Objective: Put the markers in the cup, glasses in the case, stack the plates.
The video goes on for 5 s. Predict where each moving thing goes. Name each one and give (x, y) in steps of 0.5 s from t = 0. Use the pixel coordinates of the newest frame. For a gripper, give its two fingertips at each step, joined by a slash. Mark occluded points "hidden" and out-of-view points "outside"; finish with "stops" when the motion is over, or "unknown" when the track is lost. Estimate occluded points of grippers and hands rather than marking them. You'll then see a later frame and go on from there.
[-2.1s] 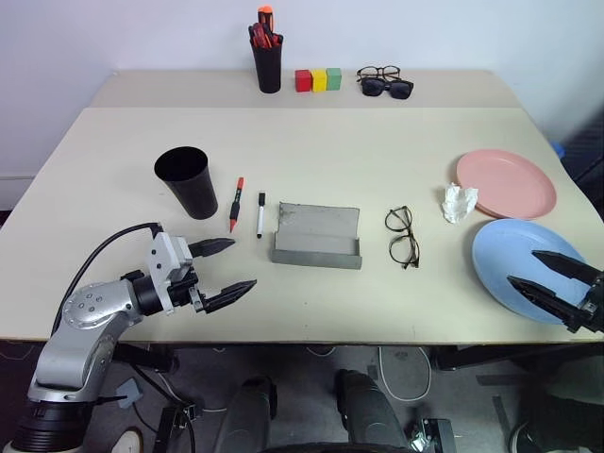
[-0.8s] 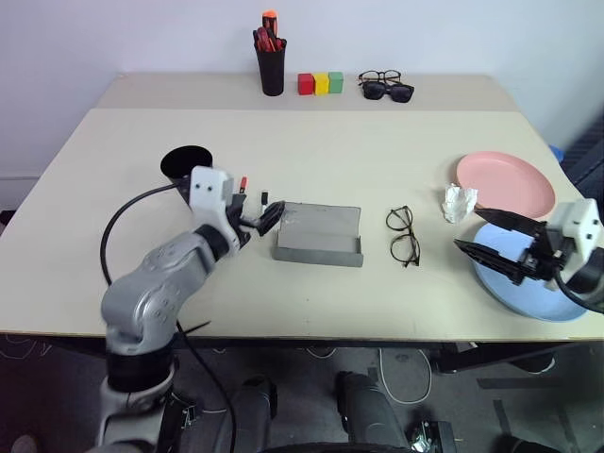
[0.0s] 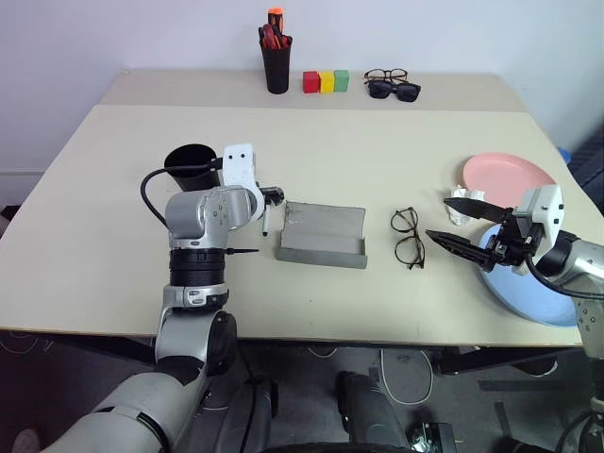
left gripper: (241, 193)/(281, 193) (244, 194)/(284, 194) (248, 191)/(288, 191) (252, 191)/(292, 191) (255, 200)/(292, 201) (251, 201)/(278, 200) (253, 204)/(277, 204) (255, 207)/(274, 207) (266, 195)/(273, 195) (276, 140)/(284, 140) (202, 119)/(211, 119)
right gripper: (426, 231)/(444, 200) (426, 232)/(444, 201) (427, 233)/(444, 202) (428, 233)/(445, 203) (428, 232)/(446, 202) (428, 232)/(447, 203) (429, 233)/(448, 203) (431, 235)/(450, 206) (432, 234)/(451, 205) (431, 224)/(451, 194) (415, 214)/(433, 184)

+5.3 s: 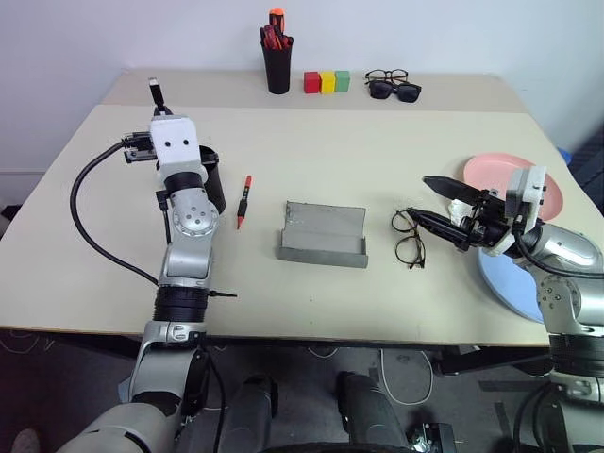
white marker with black cap: (161, 107) (174, 111) hidden hidden (201, 176) (201, 176) (201, 176) (201, 176) (201, 176) (201, 176) hidden
red and black marker: (243, 202) (243, 202) (243, 202) hidden hidden hidden hidden hidden (252, 203) (251, 202) (225, 167)
left gripper: (158, 107)/(167, 107) (170, 112)/(179, 112) (165, 136)/(197, 135) (231, 162)/(274, 163) (230, 187)/(264, 187) (234, 194)/(260, 194) (242, 188)/(258, 188) (241, 185)/(269, 187) (236, 200)/(260, 203) (246, 200)/(255, 201) (221, 170)/(231, 171)
right gripper: (406, 209)/(423, 178) (401, 207)/(415, 174) (402, 206)/(416, 172) (410, 204)/(426, 173) (415, 207)/(432, 177) (419, 208)/(437, 179) (422, 207)/(440, 178) (423, 207)/(442, 177) (426, 208)/(445, 180) (428, 209)/(448, 180) (420, 214)/(435, 183)

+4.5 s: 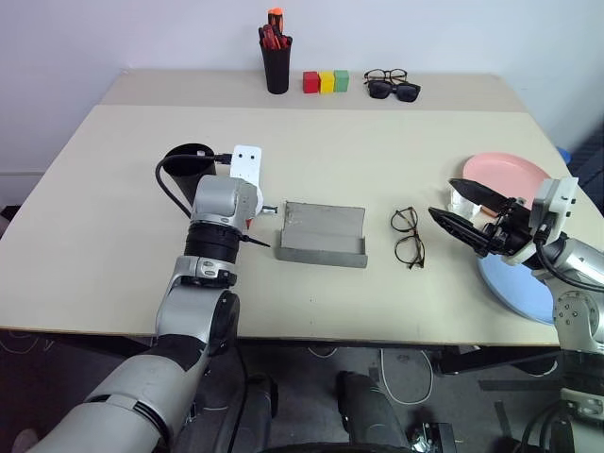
red and black marker: (251, 202) (225, 167) (199, 133) (181, 111) hidden hidden hidden hidden hidden hidden hidden
left gripper: (246, 200)/(255, 201) (221, 170)/(231, 171) (196, 141)/(206, 141) (178, 123)/(189, 123) (170, 135)/(213, 135) (189, 125)/(236, 129) stops
right gripper: (428, 209)/(448, 180) (420, 214)/(435, 183) (411, 219)/(422, 186) (404, 224)/(412, 189) (406, 224)/(414, 190) (410, 223)/(420, 190) stops

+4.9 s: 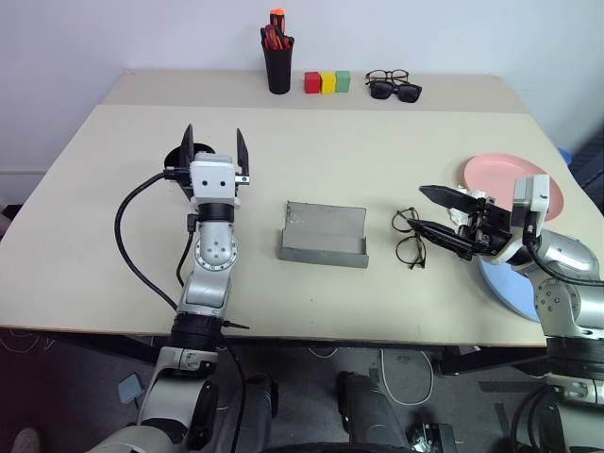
left gripper: (191, 124)/(239, 127) (192, 124)/(240, 128) (192, 124)/(241, 128) (194, 124)/(241, 128) (196, 125)/(243, 129) (198, 125)/(245, 129) (199, 126)/(245, 130) (200, 126)/(246, 130) (200, 126)/(247, 130) (200, 126)/(247, 130) (235, 143)/(277, 156)

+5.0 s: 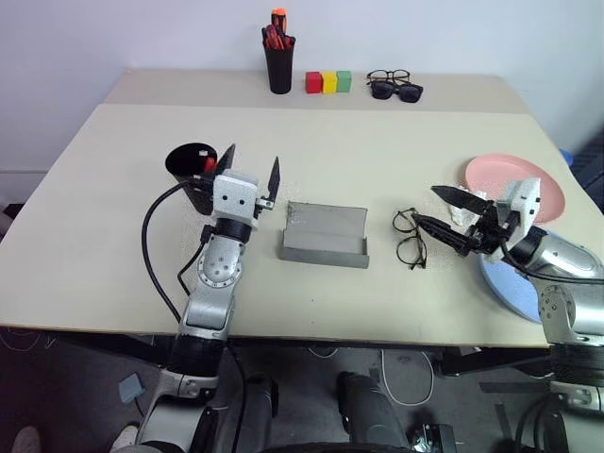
left gripper: (235, 143)/(277, 156) (260, 164)/(297, 181) (265, 174)/(300, 191) (262, 177)/(297, 191) (265, 175)/(299, 190) (267, 175)/(302, 190) (271, 177)/(305, 194) (275, 181)/(308, 198) (279, 186)/(311, 203) stops
right gripper: (412, 214)/(430, 187) (432, 199)/(462, 184) (434, 193)/(468, 184) (429, 193)/(464, 185) stops

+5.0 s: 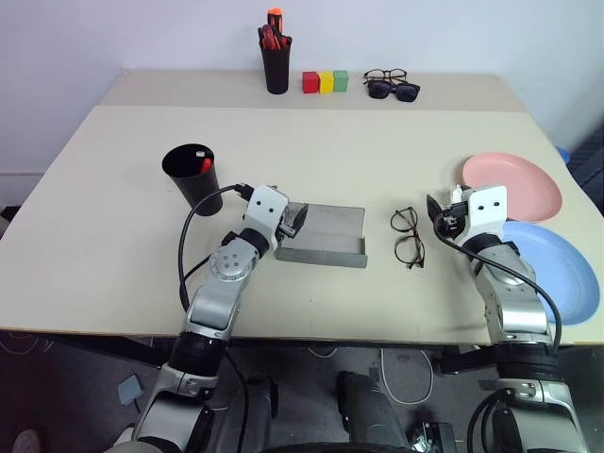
gray glasses case: (323, 235) (323, 235) (323, 235) (323, 235) (323, 234) (325, 233) (326, 227) (333, 242) (329, 249) (322, 254) (318, 257)
left gripper: (277, 186)/(308, 203) (279, 190)/(308, 210) (283, 216)/(304, 244) (288, 233)/(297, 268) (294, 233)/(298, 268) (301, 233)/(305, 264) (311, 238)/(312, 258) (312, 253)/(317, 269) (312, 246)/(319, 271) (311, 233)/(321, 271) (308, 226)/(320, 271)
right gripper: (428, 194)/(461, 185) (419, 200)/(450, 188) (433, 233)/(460, 215) (439, 247)/(462, 227) (432, 241)/(453, 222) (428, 239)/(448, 221) (432, 241)/(452, 223) (444, 245)/(467, 228) (433, 244)/(454, 228) (415, 242)/(434, 227) (404, 239)/(421, 226)

